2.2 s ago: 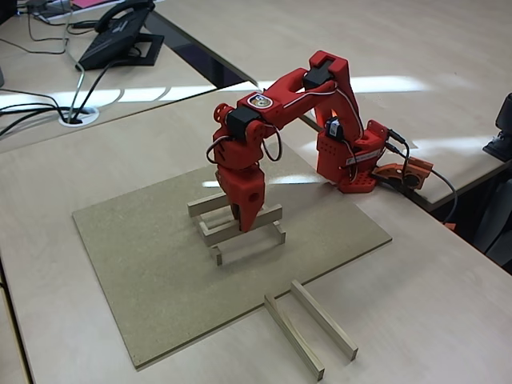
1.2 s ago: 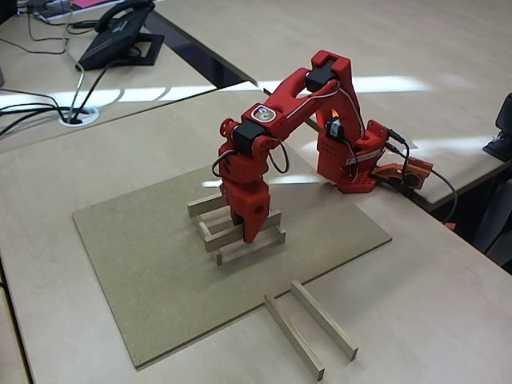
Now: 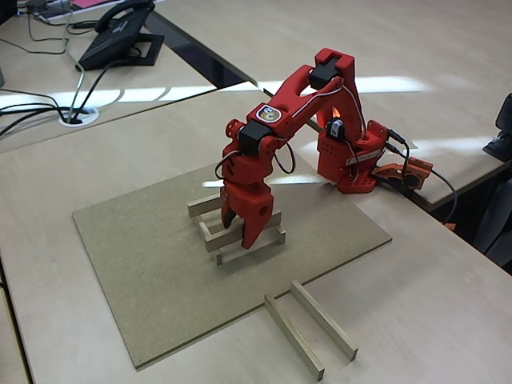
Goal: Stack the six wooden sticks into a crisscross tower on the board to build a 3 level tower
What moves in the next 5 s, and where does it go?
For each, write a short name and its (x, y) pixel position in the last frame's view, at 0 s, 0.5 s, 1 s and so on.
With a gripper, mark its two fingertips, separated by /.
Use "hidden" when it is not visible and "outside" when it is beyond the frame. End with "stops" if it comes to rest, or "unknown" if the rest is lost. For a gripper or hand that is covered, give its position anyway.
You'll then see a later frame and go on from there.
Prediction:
wooden stick: (324, 319) (324, 319) (324, 319) (324, 319) (324, 319) (324, 319) (324, 319) (324, 319) (324, 319) (327, 314) (316, 293)
gripper: (246, 248)/(231, 232) (244, 243)/(226, 226) (233, 223)/(213, 213) (297, 238)/(296, 238) (336, 267)/(335, 267) (352, 286)/(337, 293) (341, 297)/(322, 307) (335, 305)/(317, 314) (332, 317)/(316, 325) (328, 317)/(327, 318) (331, 285)/(330, 285)

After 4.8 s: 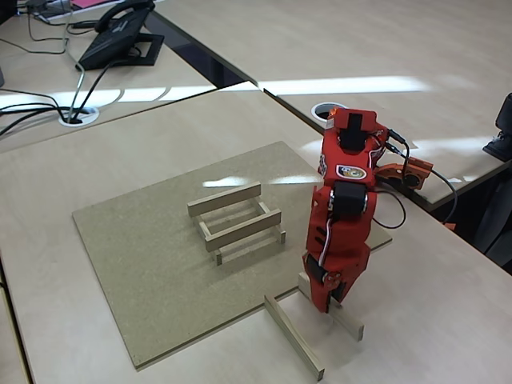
wooden stick: (330, 306) (294, 274) (258, 242) (222, 210) (210, 212) (206, 214) stops
gripper: (330, 307)/(329, 308) (314, 256)/(313, 257) (247, 209)/(246, 210) (226, 211)/(225, 211) (217, 214)/(217, 214) (212, 215)/(211, 216) (216, 216)/(207, 219) (220, 218)/(198, 224) (224, 200)/(194, 204) (278, 236)/(249, 243) (294, 287)/(267, 297)

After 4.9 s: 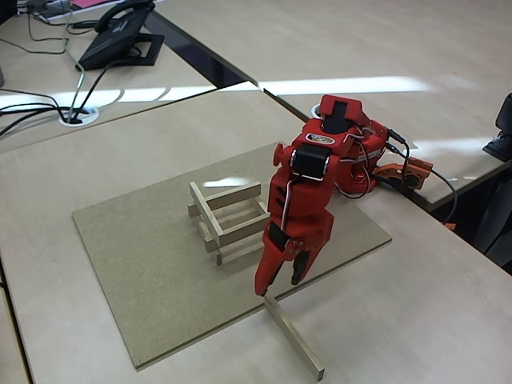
wooden stick: (294, 337) (294, 337) (294, 337) (294, 337) (296, 335) (296, 322) (296, 301) (291, 274) (279, 240) (267, 205) (262, 194)
gripper: (296, 280)/(269, 290) (296, 307)/(270, 318) (304, 321)/(280, 331) (303, 325)/(274, 336) (299, 325)/(272, 334) (301, 321)/(300, 322) (300, 307)/(300, 307) (289, 262)/(288, 262) (264, 201)/(263, 201) (268, 184)/(267, 184) (259, 184)/(258, 185)

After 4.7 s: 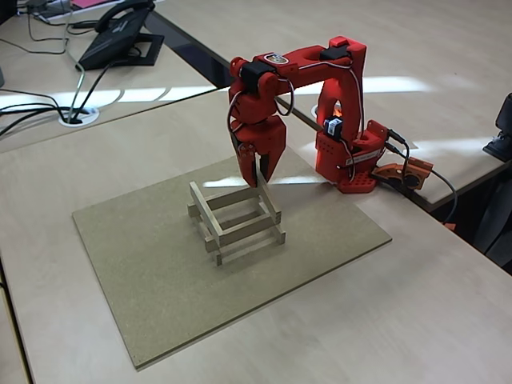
gripper: (265, 183)/(264, 183) (259, 188)/(258, 188) (261, 194)/(260, 195) (263, 195)/(260, 196) (266, 196)/(256, 200) (266, 196)/(253, 201) (273, 193)/(252, 201) (274, 184)/(248, 192) (276, 170)/(274, 170) (282, 169)/(282, 169) (266, 152)/(266, 152)

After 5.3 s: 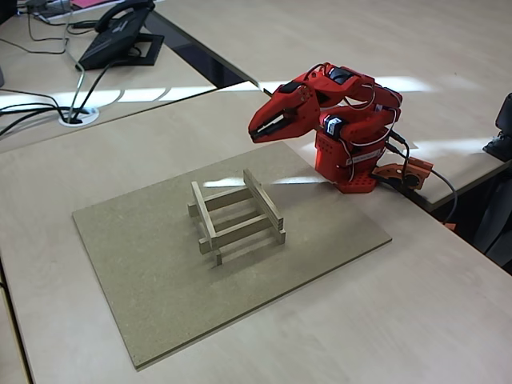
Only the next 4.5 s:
gripper: (252, 142)/(252, 142) (234, 139)/(234, 139) (232, 110)/(232, 110) (278, 25)/(278, 25) outside outside stops

